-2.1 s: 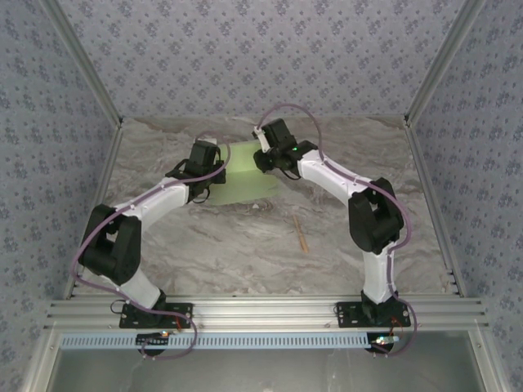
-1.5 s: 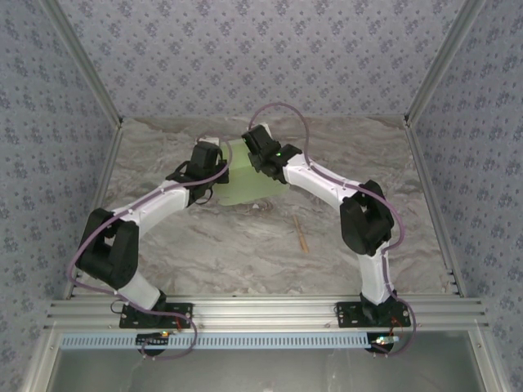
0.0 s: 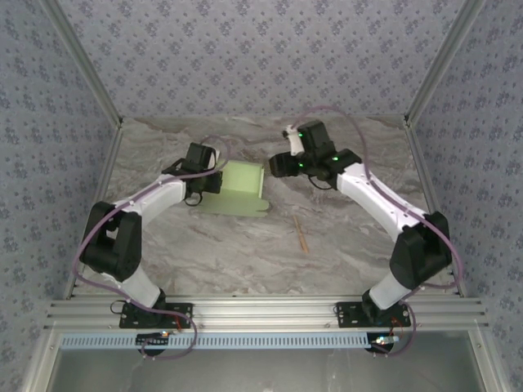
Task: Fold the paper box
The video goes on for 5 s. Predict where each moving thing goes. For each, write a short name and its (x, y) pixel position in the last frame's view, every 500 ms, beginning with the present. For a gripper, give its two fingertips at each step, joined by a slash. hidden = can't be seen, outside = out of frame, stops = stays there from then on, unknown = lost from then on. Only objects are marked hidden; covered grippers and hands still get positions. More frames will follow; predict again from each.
green paper box: (236, 189) (238, 207) (244, 207) (245, 207) (245, 207) (243, 205) (244, 205) (248, 205) (249, 202) (247, 201) (241, 198)
robot's left gripper: (214, 180)/(215, 180) (224, 200)/(225, 201) (231, 197)/(232, 198) (234, 199)/(235, 201) (239, 193)/(242, 197) (240, 195)/(241, 197) (240, 193)/(241, 195) (247, 188)/(248, 192) (250, 180)/(254, 191) (247, 154)/(256, 166) (204, 168)/(224, 172)
robot's right gripper: (273, 165)/(290, 161) (285, 188)/(300, 188) (267, 199)/(275, 199) (267, 205)/(273, 206) (266, 204)/(271, 205) (266, 206)/(271, 207) (266, 208)/(270, 208) (277, 206)/(281, 206) (286, 204)/(290, 204) (273, 201)/(278, 200) (261, 213)/(266, 212)

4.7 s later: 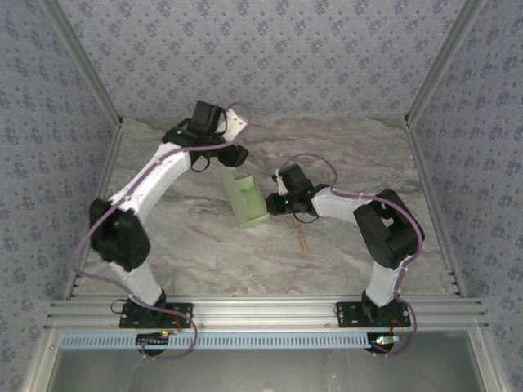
green paper box: (246, 199) (238, 198) (238, 197) (239, 196) stops
robot's left gripper: (231, 145)/(244, 155) (199, 177)/(219, 180) (207, 168)/(226, 175) (198, 166)/(219, 171) (190, 202)/(205, 199) (209, 199)/(219, 198) (209, 201)/(214, 201) (213, 203)/(216, 203) stops
robot's right gripper: (269, 206)/(274, 205) (258, 219)/(263, 218) (271, 197)/(280, 195) (261, 205)/(269, 204) (262, 202)/(270, 202) (260, 197)/(268, 197) (261, 200)/(270, 200) (261, 203)/(271, 204) (258, 203)/(265, 203) (259, 204)/(266, 205) (262, 205)/(271, 206)

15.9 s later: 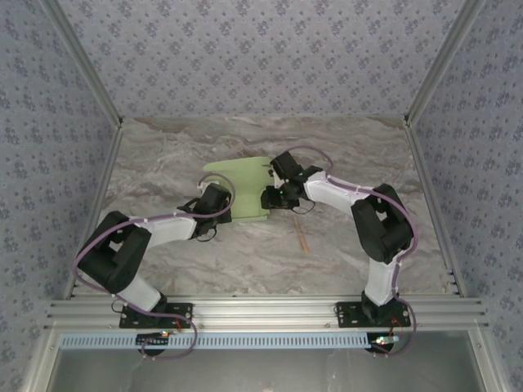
robot's right gripper: (265, 205)/(275, 205) (266, 205)/(276, 207) (266, 202)/(272, 204) (265, 203)/(269, 204) (263, 203)/(265, 203) (261, 200)/(262, 200) (260, 199)/(262, 199) (260, 200)/(265, 200) (258, 200)/(263, 200) (257, 199)/(261, 199) (255, 197)/(259, 197)

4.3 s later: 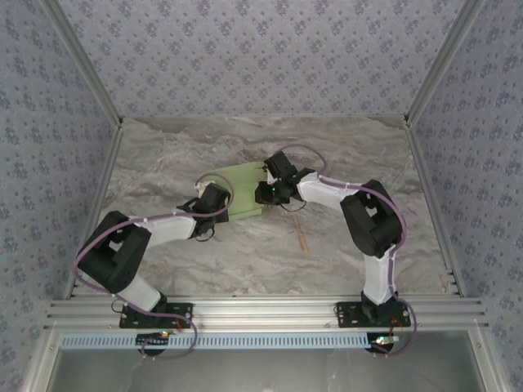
orange stick: (301, 234) (301, 234) (301, 234) (301, 234) (301, 234) (301, 234) (301, 234) (301, 234) (301, 234) (301, 234) (270, 220)
robot's left gripper: (216, 209)/(218, 209) (214, 209)/(216, 209) (217, 210)/(219, 210) (221, 209)/(222, 209) (221, 209)/(223, 208) (223, 207)/(224, 207) (219, 206)/(223, 206) (215, 202)/(229, 201) (209, 193)/(225, 191) (208, 194)/(224, 192) (184, 201)/(200, 196)
robot's right gripper: (258, 199)/(262, 200) (256, 197)/(259, 197) (261, 205)/(264, 204) (258, 207)/(267, 206) (252, 202)/(267, 201) (246, 200)/(270, 199) (260, 197)/(287, 196) (280, 195)/(306, 192) (296, 238)/(309, 235) (299, 235)/(304, 234) (269, 221)/(270, 220)

